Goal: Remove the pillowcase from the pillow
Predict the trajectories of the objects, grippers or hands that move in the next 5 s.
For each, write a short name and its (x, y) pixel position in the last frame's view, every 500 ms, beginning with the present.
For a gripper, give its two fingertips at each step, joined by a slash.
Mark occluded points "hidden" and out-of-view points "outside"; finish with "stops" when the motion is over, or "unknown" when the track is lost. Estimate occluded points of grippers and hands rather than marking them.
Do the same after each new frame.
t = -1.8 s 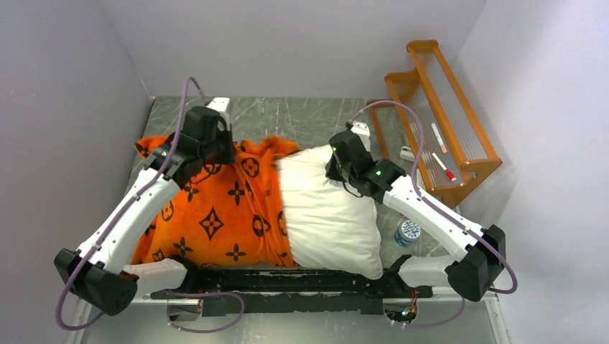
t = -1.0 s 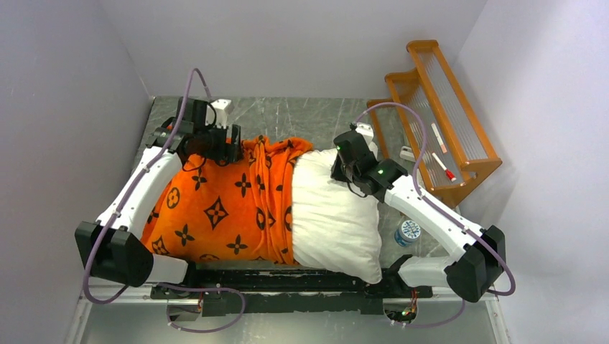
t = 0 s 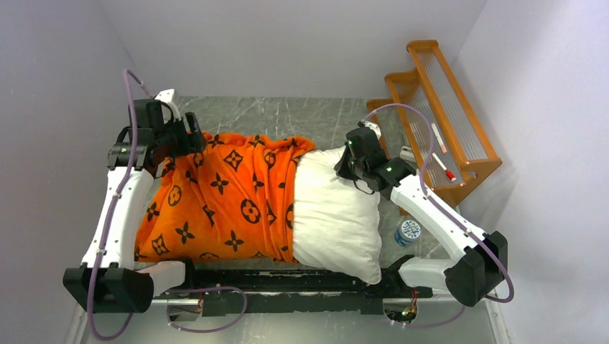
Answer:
white pillow: (281, 208) (281, 208) (280, 209) (279, 209) (280, 210) (278, 207) (270, 193) (259, 174) (260, 175) (265, 179) (266, 180)
robot's left gripper: (187, 146)/(208, 143) (256, 156)/(274, 161) (222, 152)/(222, 152) (222, 138)/(245, 142) (266, 139)/(286, 151) (235, 145)/(236, 145) (227, 145)/(228, 145) (220, 112)/(232, 111) (208, 119)/(236, 120) (254, 174)/(278, 185) (257, 188)/(284, 198)
robot's right gripper: (338, 168)/(338, 168) (337, 169)/(337, 169) (332, 166)/(332, 166) (334, 169)/(334, 169) (334, 171)/(334, 171) (332, 168)/(332, 168) (322, 162)/(335, 164) (321, 212)/(338, 215) (323, 194)/(341, 206) (323, 212)/(332, 220) (326, 220)/(332, 228)

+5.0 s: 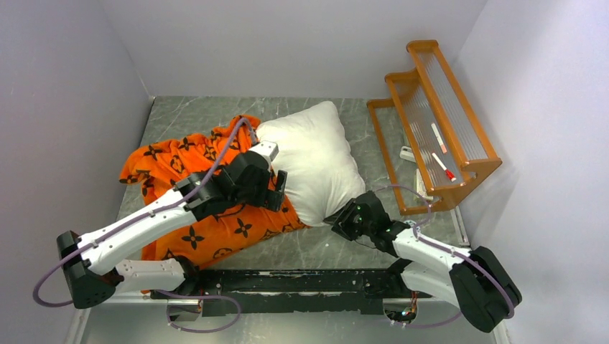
orange patterned pillowcase: (213, 195) (211, 195) (211, 195) (211, 195) (211, 195) (208, 192) (205, 189) (206, 186) (211, 182) (216, 179) (219, 184)
white pillow: (266, 180) (265, 179) (266, 178) (266, 178) (265, 177) (262, 173) (259, 168) (260, 166) (268, 166) (274, 167) (272, 173)
robot's left gripper: (256, 189)/(283, 198) (261, 200)/(261, 200) (260, 197)/(260, 197) (261, 198)/(261, 198) (255, 196)/(270, 200) (257, 195)/(281, 206) (246, 209)/(274, 214) (258, 194)/(258, 194) (247, 193)/(247, 193) (232, 192)/(232, 192) (257, 201)/(257, 201)
robot's right gripper: (326, 221)/(333, 228) (321, 210)/(339, 222) (323, 198)/(340, 212) (338, 199)/(354, 213) (328, 194)/(335, 201) (331, 163)/(331, 164) (327, 173)/(328, 174) (337, 176)/(338, 176) (355, 171)/(355, 171) (354, 166)/(354, 166) (335, 186)/(350, 197)

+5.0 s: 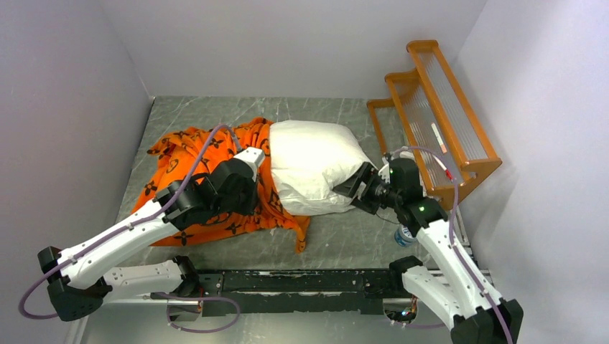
orange patterned pillowcase: (219, 184) (221, 185) (223, 185) (226, 186) (228, 190) (231, 192) (231, 188) (230, 184) (230, 183) (239, 192) (237, 196)
white pillow: (272, 174) (277, 171) (281, 168) (286, 166) (285, 171) (286, 173) (286, 171) (286, 167) (288, 170) (293, 177) (293, 179)
robot's left gripper: (259, 201)/(259, 201) (262, 200)/(263, 200) (260, 199)/(260, 199) (243, 189)/(243, 189) (257, 193)/(279, 200) (285, 231)/(307, 239) (289, 222)/(312, 220) (260, 217)/(260, 216) (246, 218)/(253, 218) (263, 202)/(291, 211) (260, 188)/(262, 188)
robot's right gripper: (334, 189)/(348, 200) (304, 198)/(317, 209) (314, 188)/(316, 191) (335, 171)/(335, 171) (333, 184)/(333, 184) (332, 183)/(332, 183) (333, 184)/(333, 184) (339, 174)/(339, 174) (343, 183)/(343, 184) (347, 201)/(347, 202) (346, 202)/(346, 202)

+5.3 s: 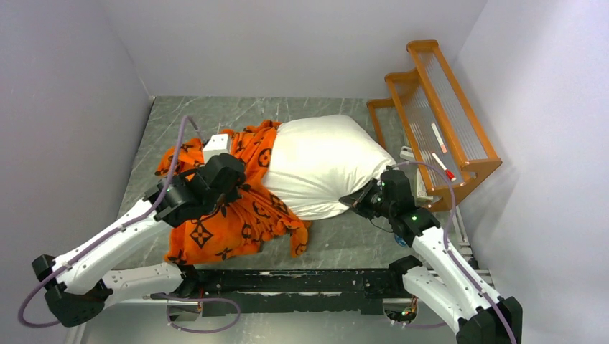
orange patterned pillowcase: (229, 198) (232, 198) (235, 201) (232, 205) (232, 209) (233, 211) (234, 212) (229, 213) (223, 213) (222, 203) (227, 190)
white pillow: (291, 180) (292, 181) (295, 182) (301, 190) (304, 196) (303, 200) (301, 201) (299, 200) (296, 198) (290, 189) (285, 171)
robot's left gripper: (234, 185)/(235, 185) (227, 173)/(255, 176) (238, 143)/(265, 146) (254, 171)/(254, 171) (255, 186)/(255, 186) (238, 181)/(255, 189) (265, 143)/(286, 157) (252, 154)/(253, 154) (218, 161)/(219, 160) (234, 135)/(235, 135) (229, 109)/(247, 109)
robot's right gripper: (343, 200)/(343, 201) (345, 200)/(345, 201) (350, 197)/(353, 199) (353, 158)/(367, 164) (284, 138)/(306, 138) (311, 169)/(315, 170) (309, 178)/(312, 178) (310, 179)/(312, 180) (305, 177)/(308, 178) (304, 178)/(321, 177) (307, 215)/(327, 217)

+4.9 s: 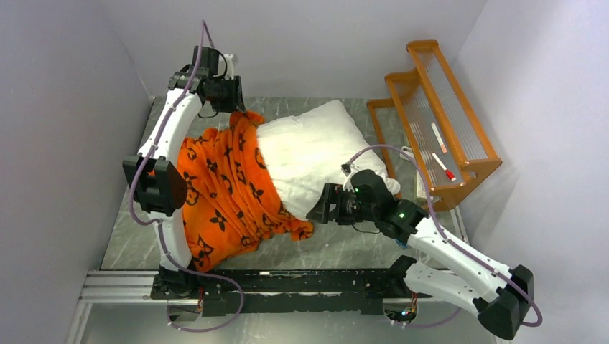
orange patterned pillowcase: (226, 190) (230, 191) (234, 191) (239, 191) (239, 192) (231, 180) (239, 187) (246, 195) (250, 197) (250, 197) (242, 195)
white pillow: (285, 171) (286, 171) (287, 170) (289, 164) (286, 161) (284, 155) (286, 158) stops
robot's left gripper: (236, 111)/(246, 111) (195, 143)/(224, 141) (191, 186)/(219, 181) (170, 207)/(200, 195) (211, 232)/(216, 229) (166, 204)/(167, 204) (147, 201)/(147, 201) (182, 200)/(209, 195) (209, 215)/(232, 208) (216, 209)/(228, 205) (190, 200)/(190, 200)
robot's right gripper: (307, 216)/(325, 217) (306, 205)/(325, 216) (311, 193)/(312, 193) (320, 170)/(320, 170) (318, 167)/(318, 167) (323, 161)/(323, 161) (325, 162)/(325, 162) stops

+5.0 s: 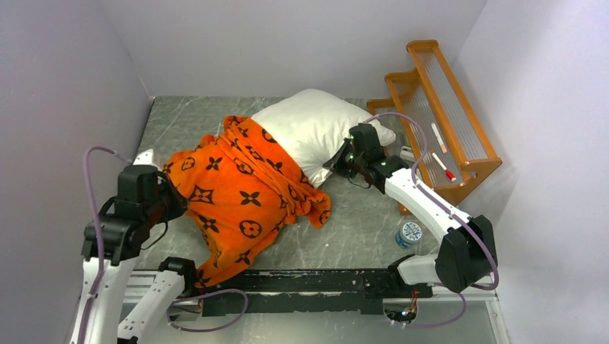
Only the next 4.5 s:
robot's left gripper: (187, 200)/(187, 200) (165, 208)/(165, 208) (196, 192)/(220, 188) (209, 197)/(232, 193) (201, 196)/(201, 196) (177, 202)/(177, 202) (190, 182)/(210, 180) (241, 175)/(260, 181) (291, 203)/(308, 219) (283, 226)/(299, 249)
robot's right gripper: (327, 165)/(327, 166) (326, 164)/(326, 164) (327, 166)/(327, 166) (327, 167)/(327, 167) (326, 167)/(326, 167) (325, 166)/(325, 166) (325, 167)/(326, 168) (323, 166)/(337, 171) (328, 188)/(347, 200) (322, 167)/(331, 176)

